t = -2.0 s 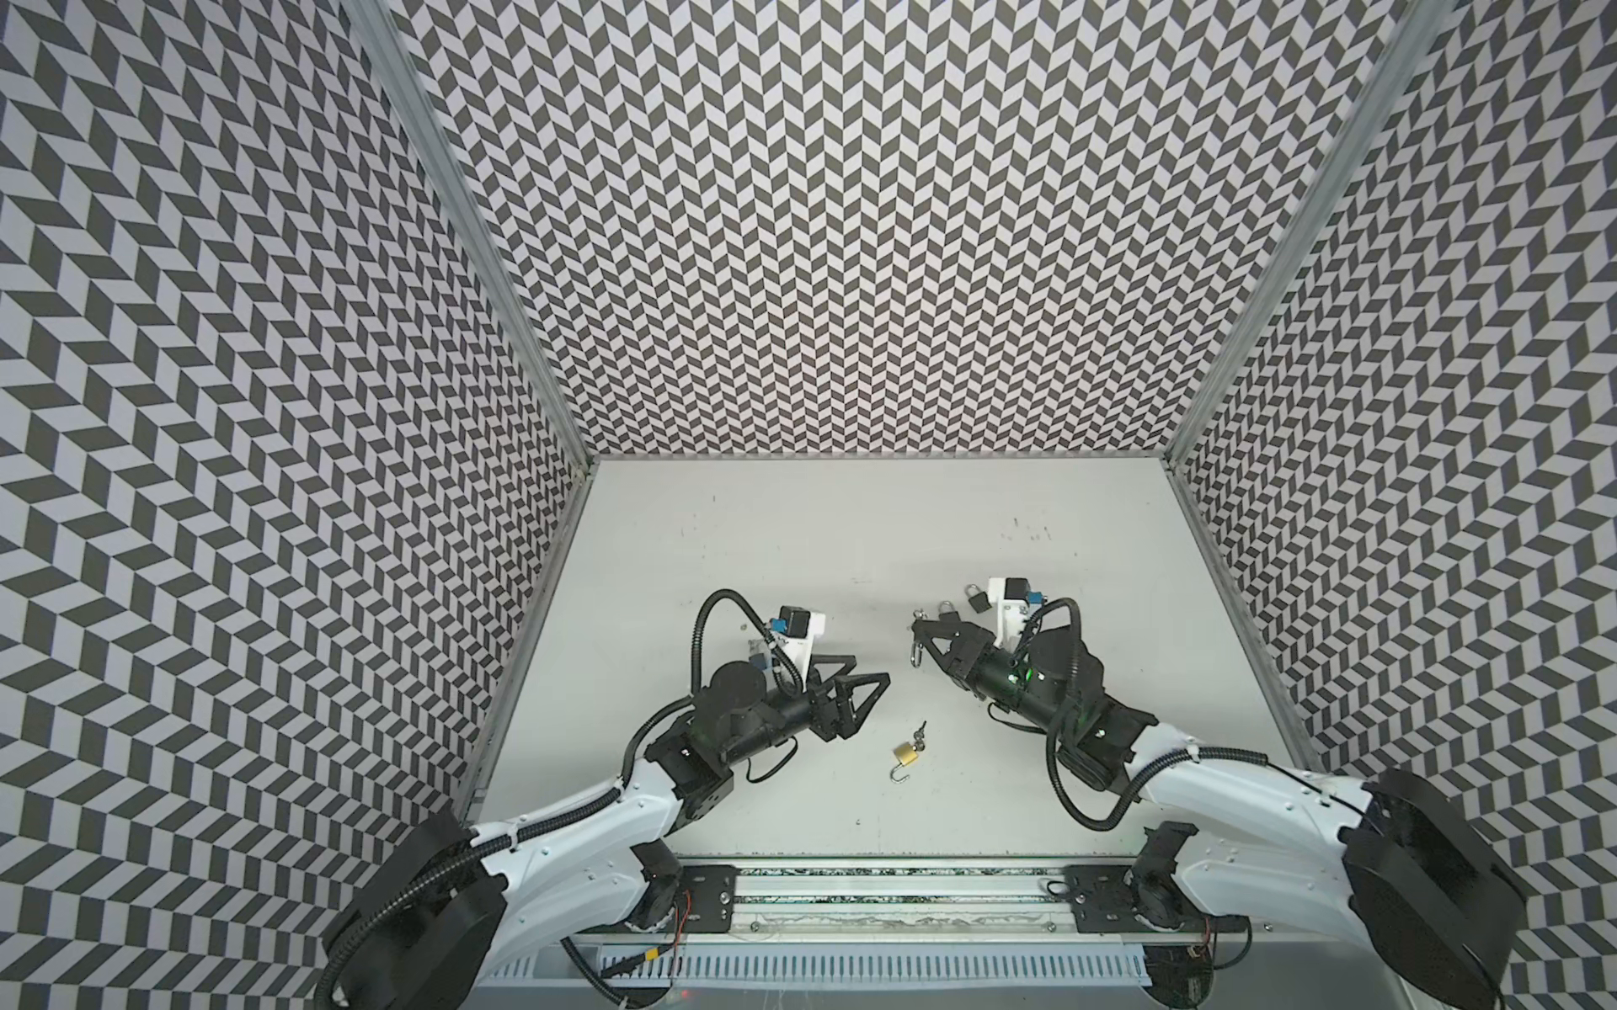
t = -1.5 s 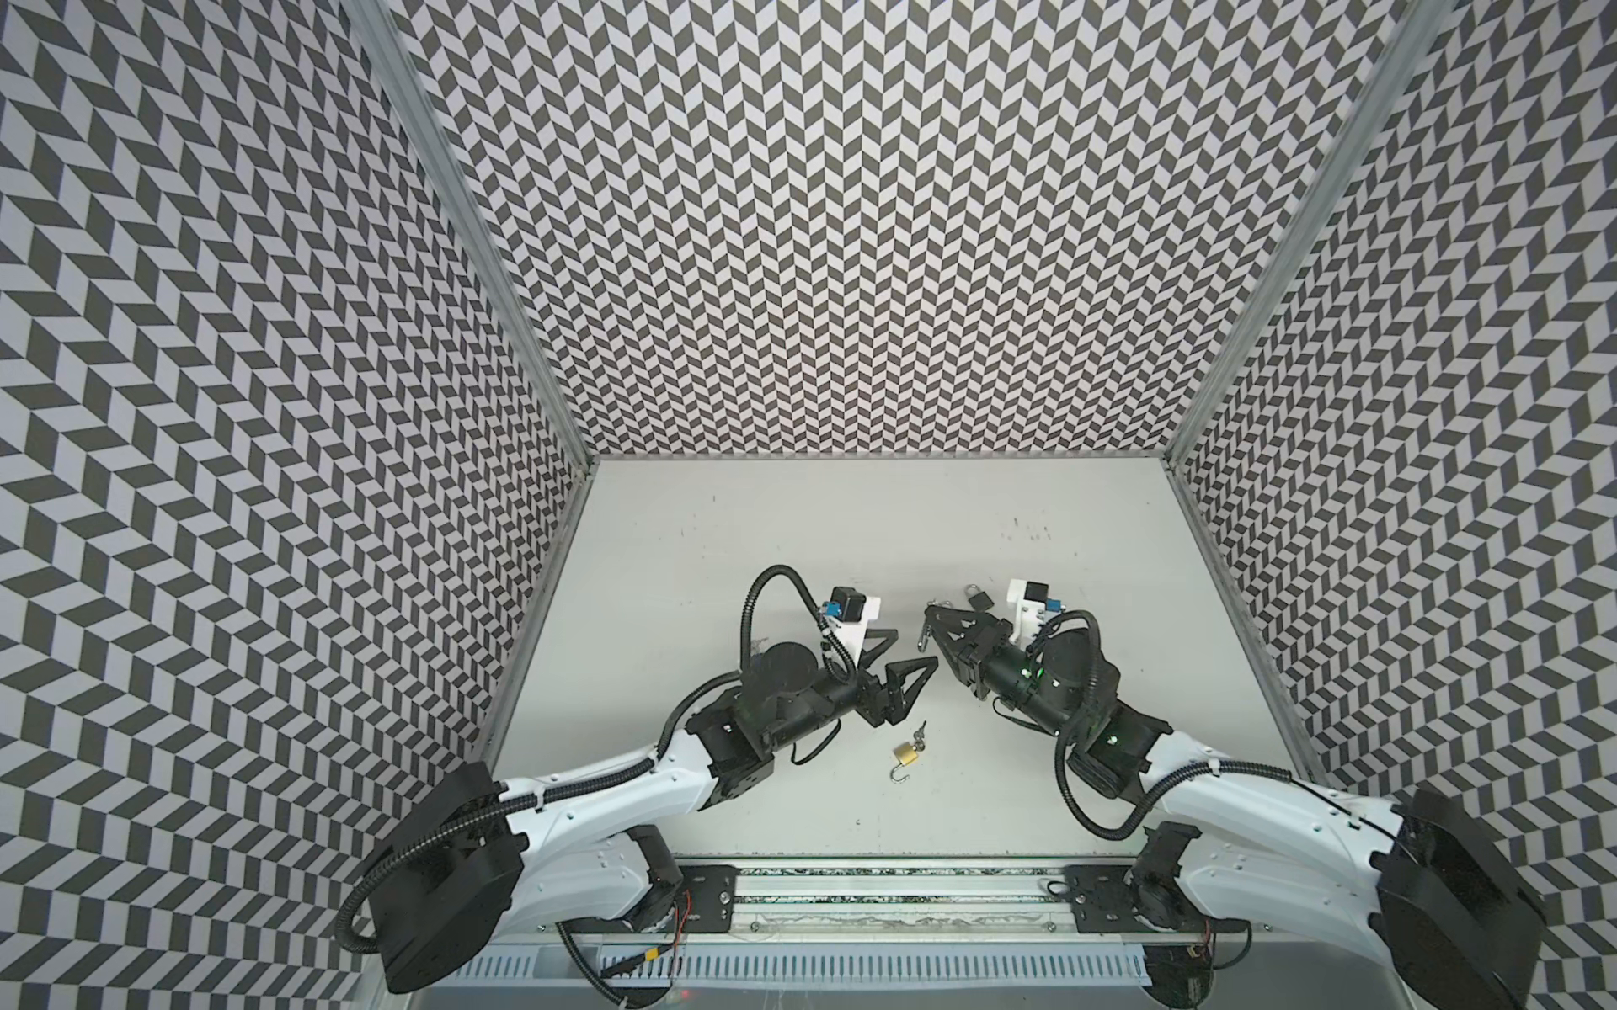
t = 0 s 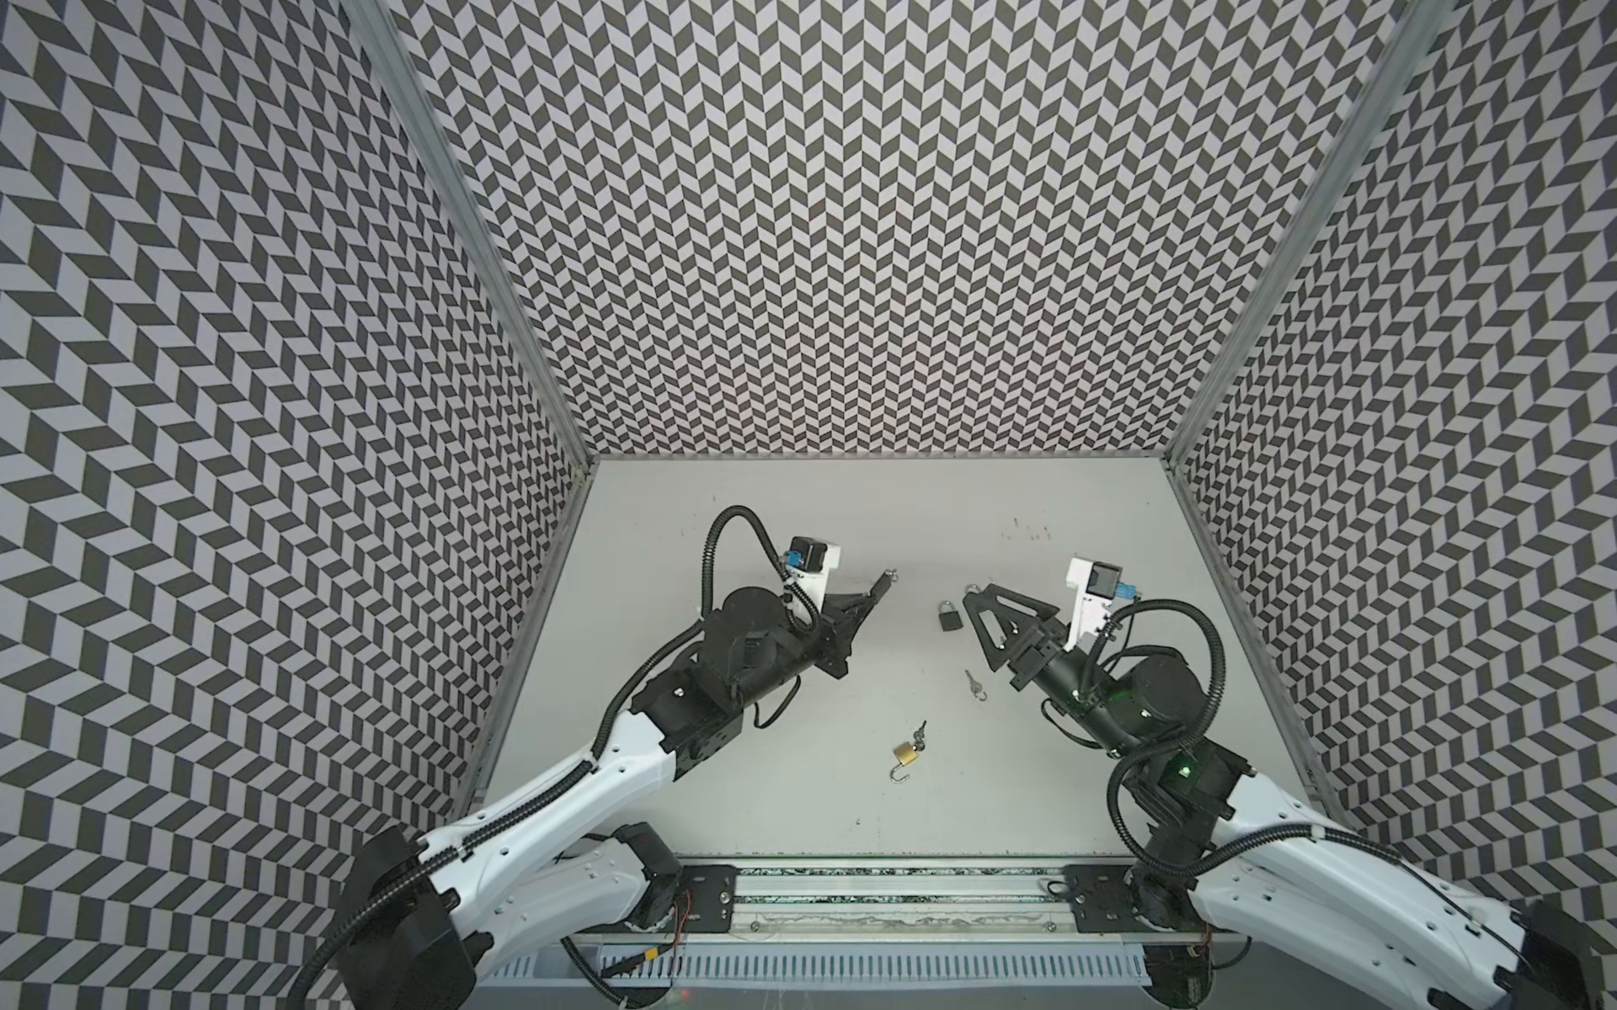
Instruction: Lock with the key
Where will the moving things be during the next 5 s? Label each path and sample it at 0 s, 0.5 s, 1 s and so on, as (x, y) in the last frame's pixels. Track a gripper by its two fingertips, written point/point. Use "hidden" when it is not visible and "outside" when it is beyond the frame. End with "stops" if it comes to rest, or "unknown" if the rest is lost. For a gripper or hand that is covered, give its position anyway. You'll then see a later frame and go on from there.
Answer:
black padlock: (879, 588) (900, 606) (910, 644) (912, 654) (910, 626) (908, 623) (909, 620) (918, 618) (919, 627) stops
silver keys on ring: (892, 571) (927, 596) (937, 639) hidden hidden hidden hidden hidden hidden hidden hidden
robot's left gripper: (871, 600)/(873, 601) (890, 609)/(891, 611) (896, 645)/(896, 647) (898, 651)/(898, 653) (869, 582)/(894, 635) (866, 588)/(881, 633) (892, 607)/(901, 647) (868, 586)/(889, 645) (897, 610)/(907, 659) (903, 636)/(903, 638) (899, 634)/(900, 639)
robot's right gripper: (966, 597)/(984, 589) (919, 640)/(935, 576) (914, 677)/(909, 622) (912, 664)/(910, 650) (917, 635)/(917, 627) (915, 624)/(916, 617) (915, 629)/(915, 622) (930, 627)/(930, 618) stops

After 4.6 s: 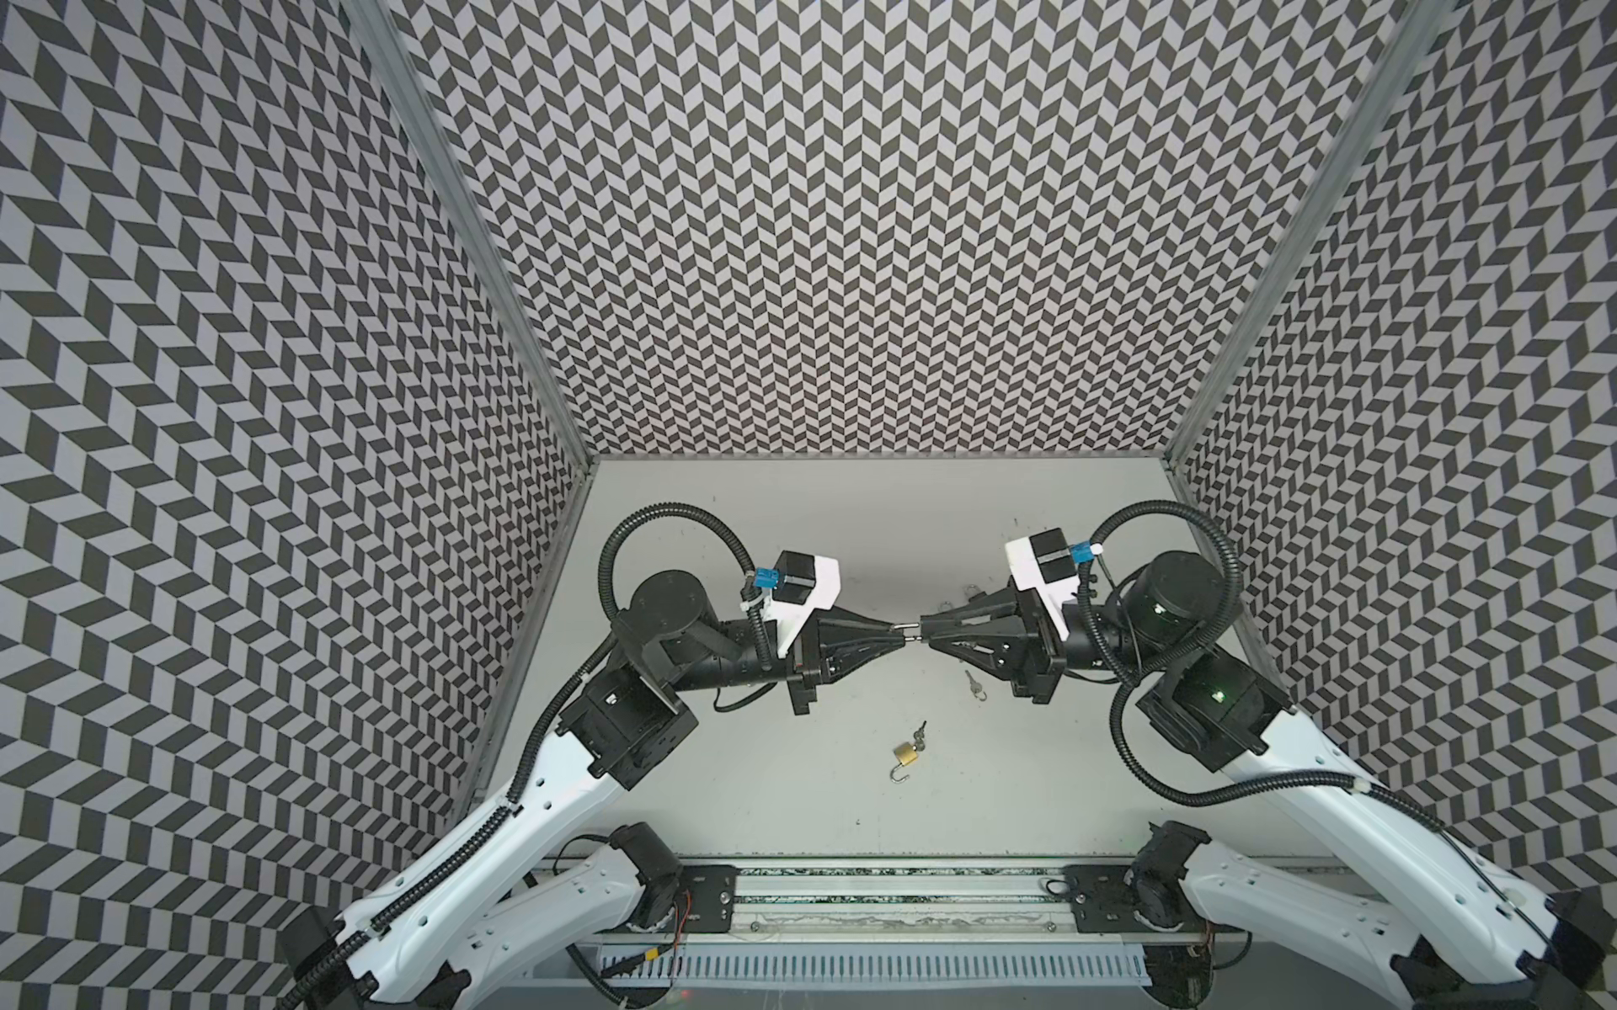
black padlock: (922, 629) (921, 631) (921, 633) (926, 633) (933, 633) (931, 638) (921, 636) (917, 637) (912, 639) (886, 601) (899, 653)
robot's left gripper: (903, 636)/(903, 638) (899, 631)/(900, 642) (900, 631)/(901, 640) (902, 634)/(902, 636) (928, 637)/(928, 639) (908, 636)/(909, 638) (903, 641)/(904, 643) (901, 637)/(902, 639) (893, 637)/(893, 639) (868, 606)/(869, 608) (889, 655)/(890, 656)
robot's right gripper: (930, 634)/(929, 625) (929, 635)/(928, 626) (928, 636)/(927, 627) (931, 643)/(930, 634) (932, 642)/(931, 633) (938, 668)/(938, 610) (947, 650)/(950, 607) (943, 635)/(944, 630) (945, 631)/(945, 629) (975, 609)/(976, 607) (964, 634)/(965, 633)

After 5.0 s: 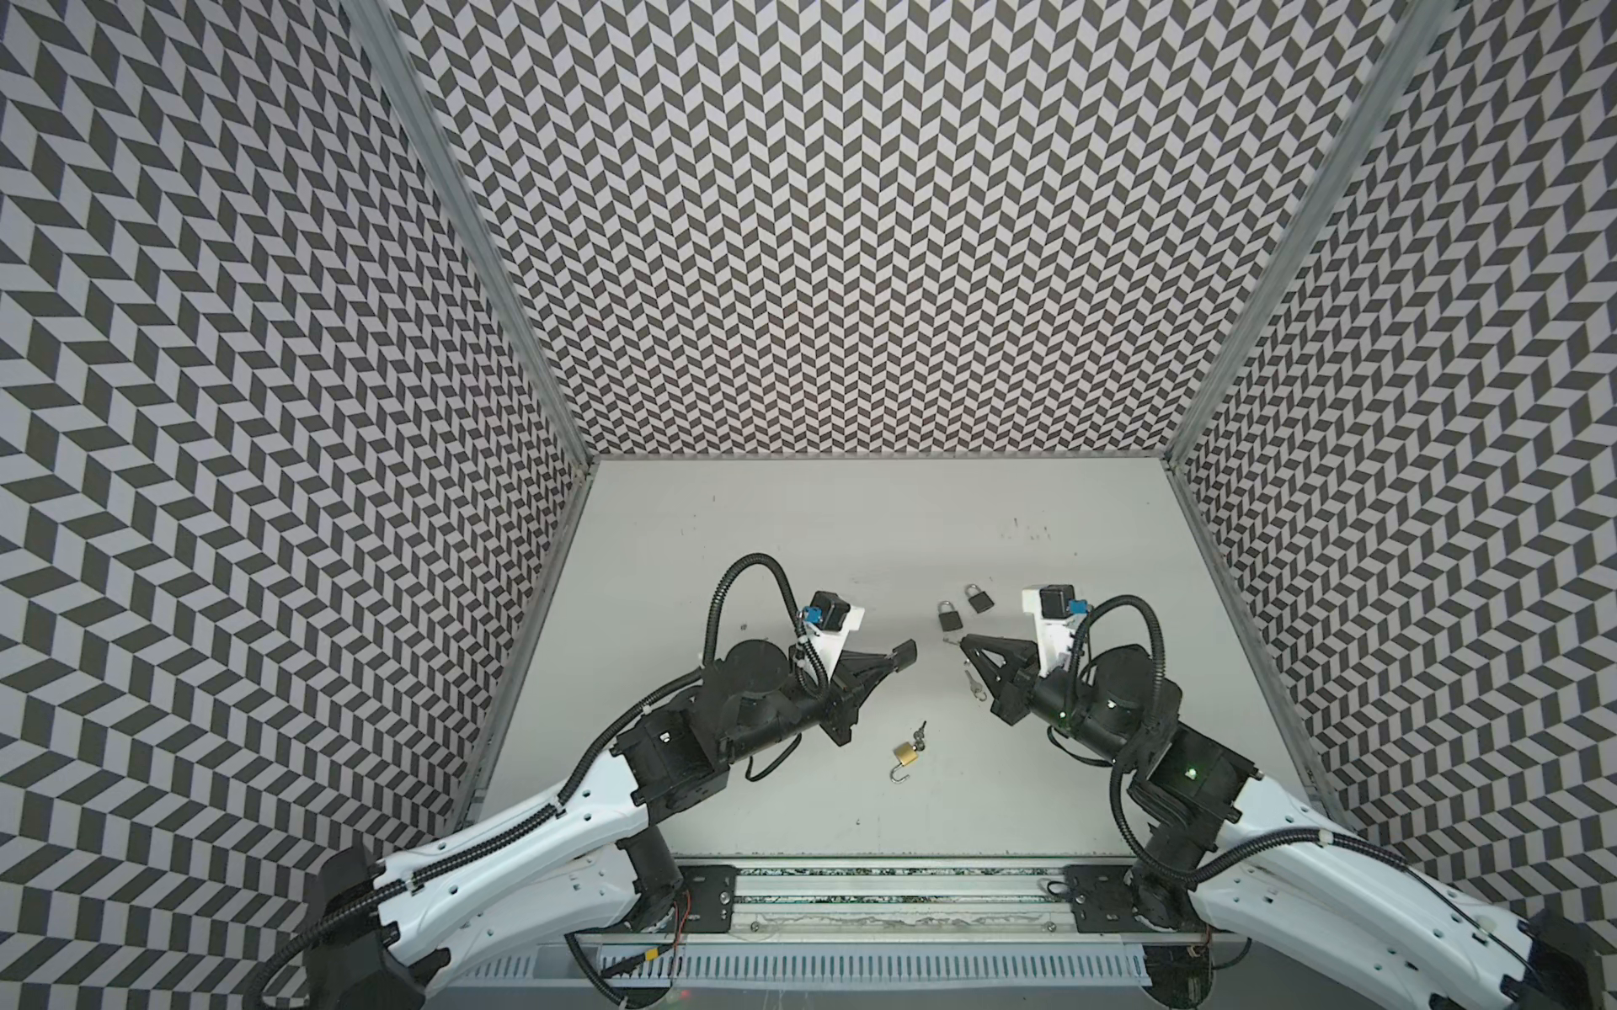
black padlock: (900, 656) (874, 674) (862, 667) (855, 659) (849, 651) (887, 651) (897, 674) (903, 685) (905, 690) (922, 663) (938, 636)
silver keys on ring: (958, 641) (965, 717) (955, 710) stops
robot's left gripper: (888, 660)/(890, 661) (863, 679)/(865, 680) (852, 673)/(853, 673) (853, 674)/(854, 675) (841, 659)/(842, 660) (872, 657)/(873, 658) (879, 676)/(879, 678) (887, 684)/(887, 686) (889, 687)/(889, 689) (872, 632)/(890, 678) (846, 631)/(901, 660)
robot's right gripper: (963, 641)/(964, 641) (970, 713)/(971, 713) (956, 707)/(957, 707) (946, 700)/(952, 701) (946, 653)/(974, 652) (922, 665)/(935, 624) (911, 711)/(910, 663) (909, 705)/(906, 678) (905, 697)/(904, 689) (916, 669)/(917, 661) (948, 635)/(953, 633)

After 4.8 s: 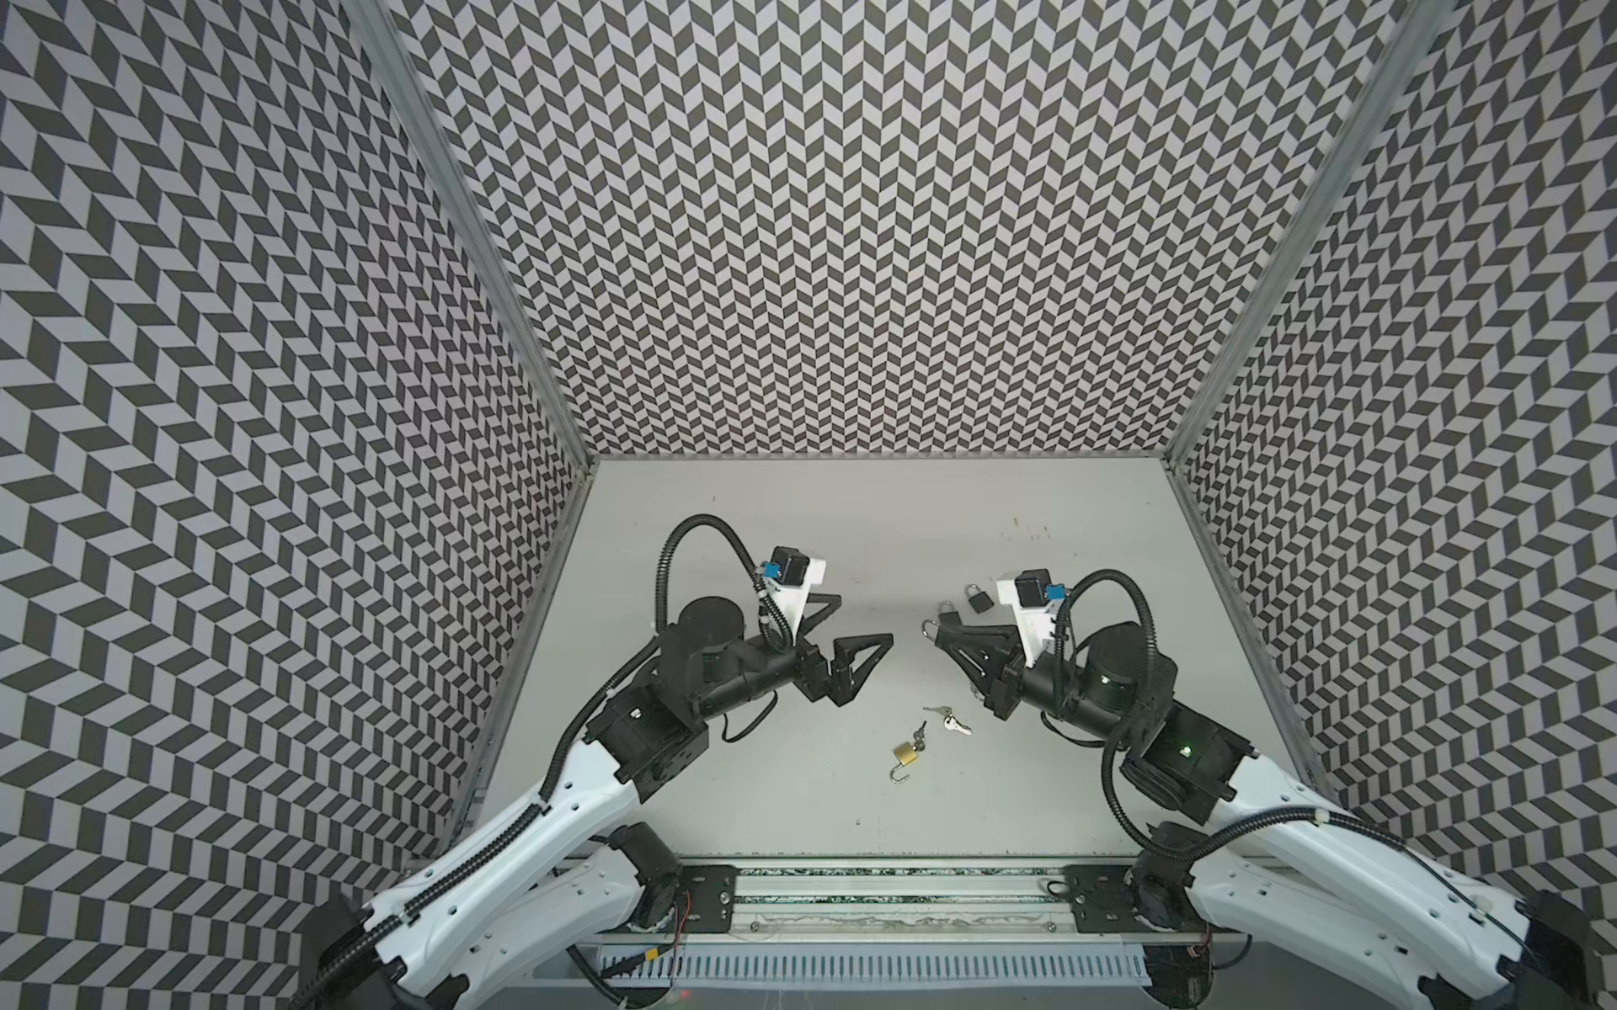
black padlock: (940, 634) (936, 640) (917, 639) (910, 635) stops
robot's left gripper: (845, 602)/(892, 641) (824, 662)/(882, 678) (808, 668)/(864, 673) (802, 669)/(858, 673) (801, 668)/(857, 672) (801, 670)/(855, 674) (828, 705)/(881, 718) (812, 698)/(858, 702) (791, 701)/(829, 698) (775, 691)/(808, 683) (776, 695)/(808, 687)
robot's right gripper: (941, 638)/(945, 633) (938, 636)/(944, 635) (918, 641)/(923, 641) (908, 623)/(914, 625) (909, 627)/(915, 630) (920, 618)/(934, 623) (932, 661)/(948, 658) (905, 664)/(936, 634) (908, 742)/(897, 679) (911, 764)/(895, 721) (912, 775)/(897, 741)

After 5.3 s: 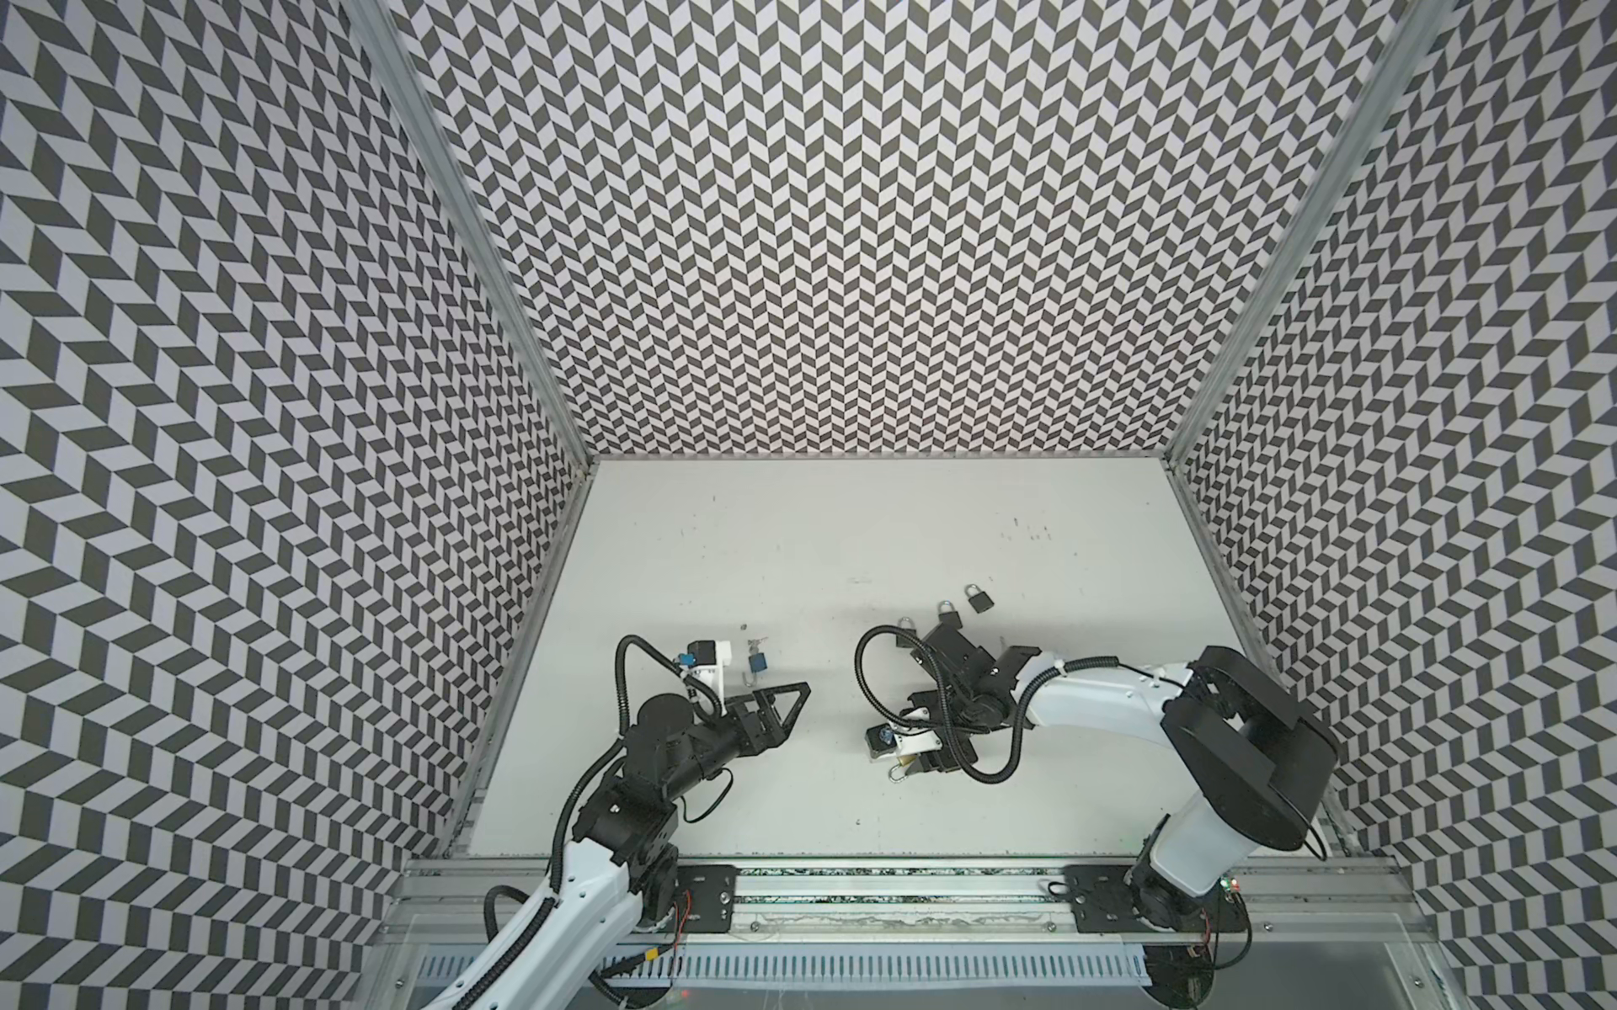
brass padlock with key: (907, 755) (905, 755) (902, 752) (899, 743) (889, 727) (889, 727) (889, 724) (888, 721) (874, 695) (854, 647) (878, 650)
robot's left gripper: (776, 697)/(808, 689) (775, 699)/(808, 691) (775, 698)/(807, 691) (783, 701)/(814, 696) (839, 735)/(862, 743) (859, 726)/(878, 732) (871, 728)/(886, 733) (880, 729)/(882, 730) (871, 706)/(872, 706) (840, 651)/(841, 652) (867, 661)/(868, 662)
robot's right gripper: (908, 773)/(897, 746) (908, 764)/(898, 740) (906, 757)/(899, 739) (906, 745)/(901, 730) (895, 724)/(891, 709) (891, 723)/(888, 708) (889, 719)/(886, 704) (887, 718)/(884, 702) (881, 721)/(880, 657) (875, 648)/(900, 587) (904, 675)/(905, 606)

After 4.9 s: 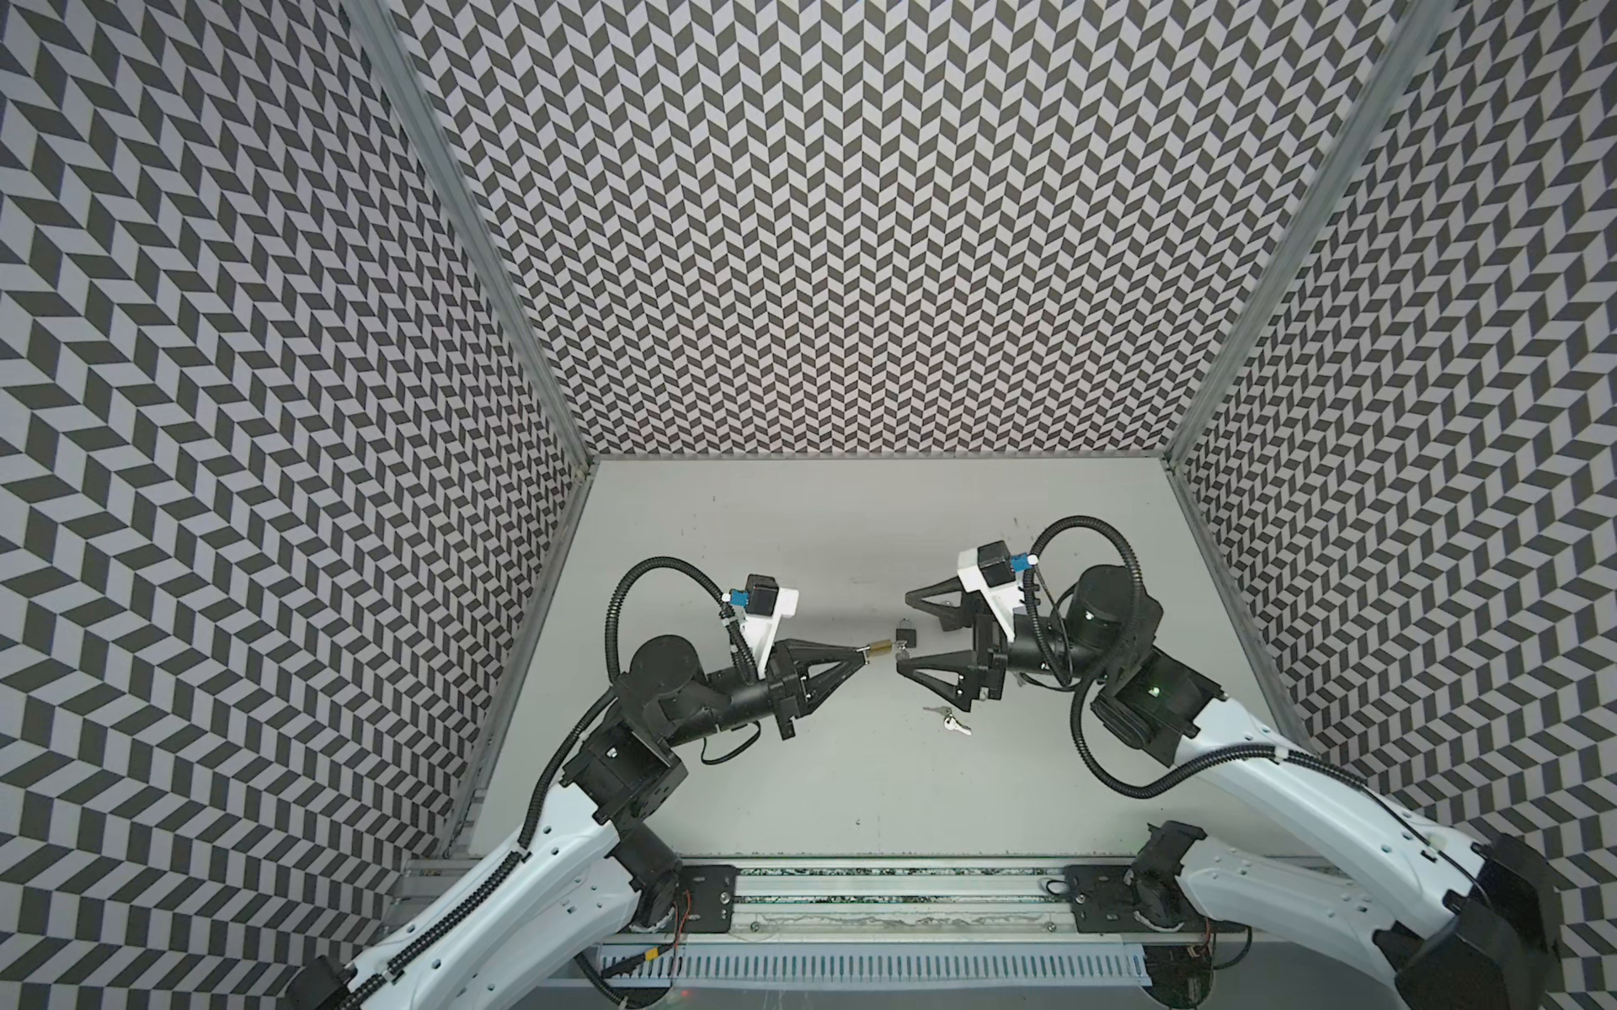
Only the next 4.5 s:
brass padlock with key: (877, 649) (885, 656) (892, 663) (898, 666) (900, 664) (900, 659) (902, 653) (905, 650) (913, 659) (913, 663)
robot's left gripper: (862, 657)/(863, 658) (880, 670)/(880, 671) (881, 671)/(882, 673) (880, 666)/(880, 667) (880, 662)/(880, 664) (891, 663)/(891, 665) (893, 655)/(894, 657) (872, 631)/(887, 682) (873, 628)/(890, 678) (887, 657)/(888, 659)
robot's right gripper: (898, 664)/(906, 601) (913, 679)/(908, 628) (904, 678)/(900, 657) (903, 671)/(901, 663) (905, 669)/(902, 664) (898, 663)/(895, 656) (904, 657)/(902, 650) (914, 647)/(913, 641) (920, 667)/(917, 660) (920, 668)/(918, 661)

